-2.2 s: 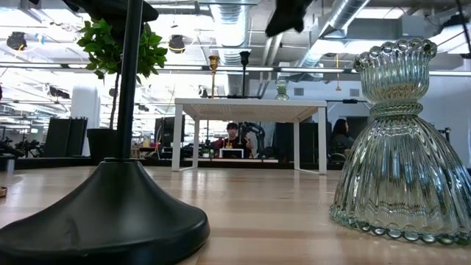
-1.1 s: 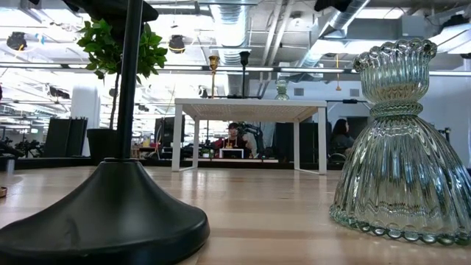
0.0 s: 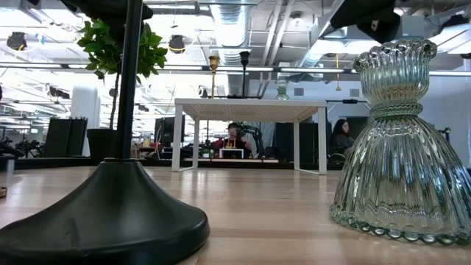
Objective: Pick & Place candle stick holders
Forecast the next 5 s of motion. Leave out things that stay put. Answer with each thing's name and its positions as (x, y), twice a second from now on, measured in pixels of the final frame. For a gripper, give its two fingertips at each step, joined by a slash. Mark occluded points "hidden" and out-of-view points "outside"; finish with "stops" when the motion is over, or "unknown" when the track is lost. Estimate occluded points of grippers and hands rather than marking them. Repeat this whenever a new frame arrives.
robot's left gripper: (151, 17)/(151, 16) (100, 45)/(100, 44) outside outside outside outside outside outside (11, 51)/outside outside outside
robot's right gripper: (332, 26)/(332, 26) (333, 24)/(333, 24) (318, 23)/(318, 23) (313, 26)/(313, 26) stops

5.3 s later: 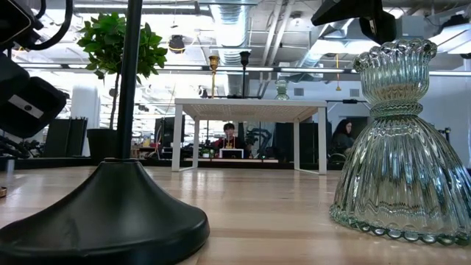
gold candlestick holder: (2, 192) (17, 80) (32, 84) (101, 70) (183, 43) (195, 55) (208, 68) (211, 67) stops
robot's left gripper: outside outside (52, 35)/(50, 32) (134, 15)/(133, 14) (190, 37)/(190, 37) (211, 63)/(211, 63) (210, 77)/(210, 77) (210, 80)/(212, 79) (205, 78)/(211, 76) (192, 62)/(199, 57) (166, 31)/(165, 23)
robot's right gripper: (314, 23)/(314, 23) (314, 23)/(314, 23) (314, 24)/(314, 24) (315, 25)/(315, 25) (319, 36)/(319, 36) stops

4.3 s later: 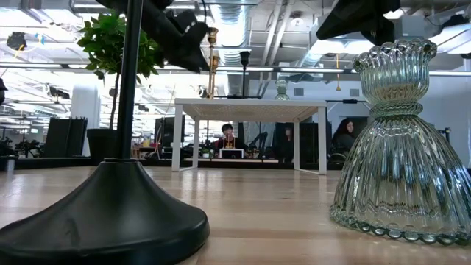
robot's left gripper: (198, 74)/(205, 71) (175, 47)/(178, 39) (147, 16)/(147, 15) outside outside outside outside outside outside outside outside
robot's right gripper: (318, 37)/(318, 37) (319, 38)/(319, 38) (313, 15)/(313, 15) outside outside outside outside stops

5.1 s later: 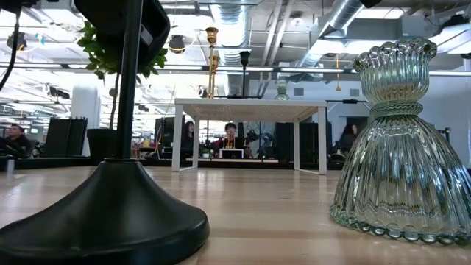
black candlestick holder: (115, 177) (115, 177) (120, 176) (138, 176) (138, 180) (138, 180) (141, 181) (141, 181) (143, 158) (145, 126) (146, 94)

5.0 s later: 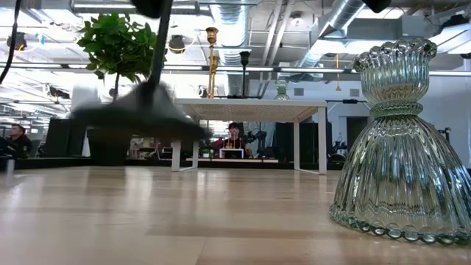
black candlestick holder: (146, 94) (230, 38) (239, 47) (241, 43) (242, 35) (244, 35) (245, 41) (244, 53) (244, 62) stops
robot's right gripper: outside outside (240, 18)/(242, 26) (226, 5)/(231, 21) (228, 9)/(228, 10) (230, 4)/(231, 5) (236, 24)/(236, 24) (239, 49)/(239, 49) (237, 72)/(237, 72) (239, 77)/(239, 77) (234, 76)/(240, 79)

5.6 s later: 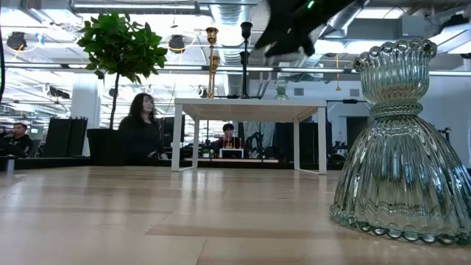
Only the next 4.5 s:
ribbed glass candle holder: (400, 151) (400, 151) (400, 151) (400, 151) (400, 151) (400, 151) (400, 151) (400, 151) (424, 152) (430, 134)
robot's right gripper: (254, 50)/(263, 57) outside outside outside outside outside (379, 29)/(380, 37) (410, 46)/(409, 85) (428, 87)/(425, 110) (426, 88)/(426, 91)

